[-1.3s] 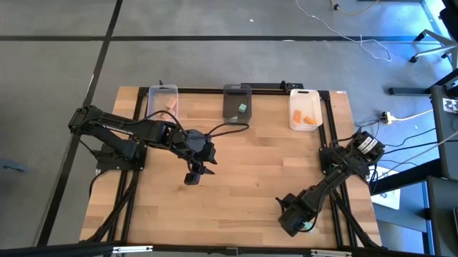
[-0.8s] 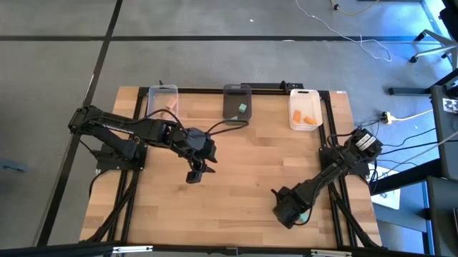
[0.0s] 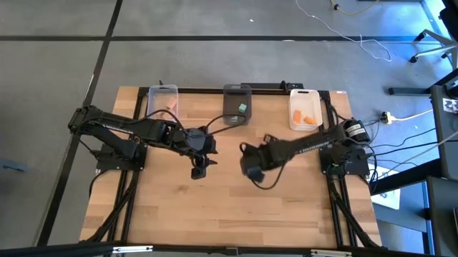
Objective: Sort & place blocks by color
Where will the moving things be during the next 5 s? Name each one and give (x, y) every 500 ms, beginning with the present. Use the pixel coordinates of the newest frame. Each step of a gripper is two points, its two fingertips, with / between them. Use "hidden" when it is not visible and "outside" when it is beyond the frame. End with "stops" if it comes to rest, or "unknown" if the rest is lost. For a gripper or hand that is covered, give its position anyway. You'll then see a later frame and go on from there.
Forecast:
robot's left gripper: (218, 155)/(217, 164) (213, 137)/(215, 146) (206, 131)/(209, 140) (206, 130)/(209, 138) (206, 130)/(209, 138) (197, 125)/(200, 133) (171, 116)/(173, 125) (144, 105)/(145, 114) (130, 101)/(131, 110) (131, 107)/(132, 115) (146, 122)/(145, 131)
robot's right gripper: (257, 160)/(260, 155) (241, 123)/(243, 117) (235, 105)/(237, 100) (236, 110)/(238, 105) (236, 112)/(240, 104) (238, 108)/(239, 98) (266, 129)/(261, 115) (314, 132)/(309, 116) (339, 135)/(336, 121) (350, 133)/(347, 121) (335, 143)/(330, 128)

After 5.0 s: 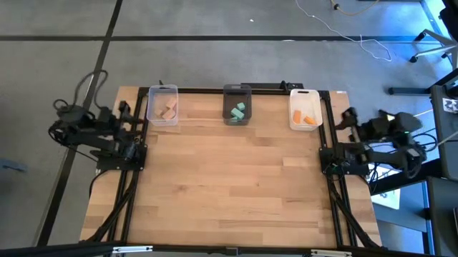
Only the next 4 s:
robot's left gripper: (146, 122)/(145, 131) (164, 132)/(163, 141) (173, 138)/(172, 146) (179, 141)/(178, 150) (181, 149)/(180, 157) stops
robot's right gripper: (335, 143)/(330, 128) (305, 152)/(300, 139) (295, 157)/(290, 145) (290, 157)/(287, 144) (287, 149)/(286, 137) stops

